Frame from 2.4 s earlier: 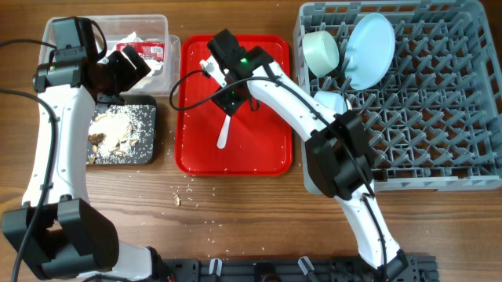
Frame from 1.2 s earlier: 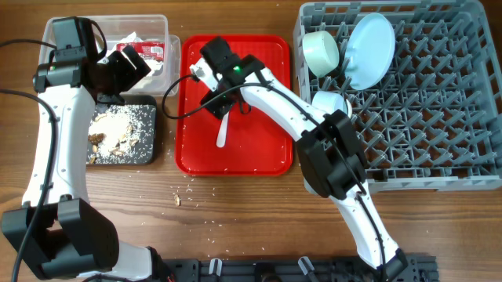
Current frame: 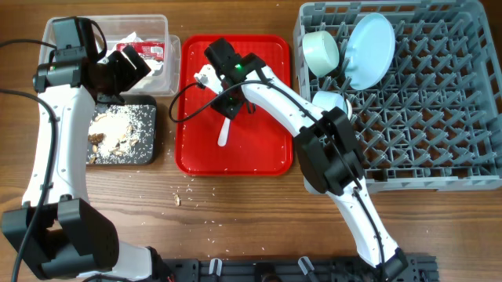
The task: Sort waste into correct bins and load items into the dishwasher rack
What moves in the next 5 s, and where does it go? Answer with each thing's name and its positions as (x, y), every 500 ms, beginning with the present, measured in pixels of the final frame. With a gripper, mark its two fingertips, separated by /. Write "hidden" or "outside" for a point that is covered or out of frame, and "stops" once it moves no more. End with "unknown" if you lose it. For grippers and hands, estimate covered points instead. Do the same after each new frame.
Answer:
white plastic fork: (229, 120) (240, 128) (242, 130) (236, 123) (229, 117) (228, 115) (226, 111) stops
robot's right gripper: (223, 112)/(234, 94) (244, 114)/(264, 97) (247, 117)/(267, 109) (245, 130)/(262, 118) (239, 116)/(254, 103) (245, 114)/(249, 93) (236, 104)/(236, 83) (217, 61)/(246, 36) (226, 41)/(258, 36) (211, 84)/(244, 98) (215, 79)/(241, 99)

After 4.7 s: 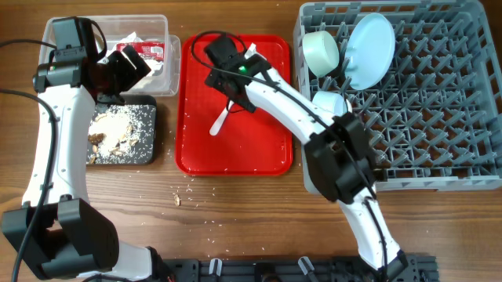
white plastic fork: (226, 111) (226, 111) (219, 109) (226, 100) (279, 96) (320, 108) (360, 120) (384, 127) stops
robot's right gripper: (218, 81)/(248, 99) (218, 83)/(237, 98) (219, 91)/(228, 96) (220, 95)/(221, 95) (325, 96)/(326, 97) (379, 124)/(380, 125) (392, 102)/(403, 121) (320, 13)/(361, 32) (343, 22)/(395, 17) (375, 126)/(426, 119) (358, 146)/(403, 140)

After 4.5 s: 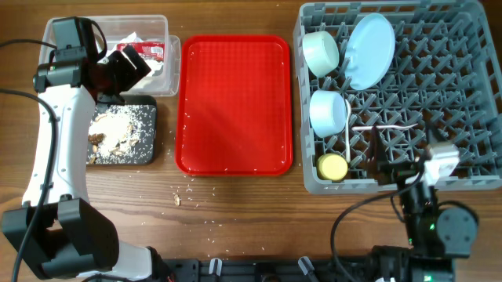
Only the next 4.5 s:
robot's left gripper: (116, 91)/(146, 66) (116, 92)/(146, 66) (116, 92)/(146, 66) (115, 95)/(146, 70) (93, 99)/(138, 90) (104, 145)/(148, 138) (112, 154)/(153, 147) stops
robot's right gripper: (375, 126)/(426, 119) (358, 146)/(403, 140) stops

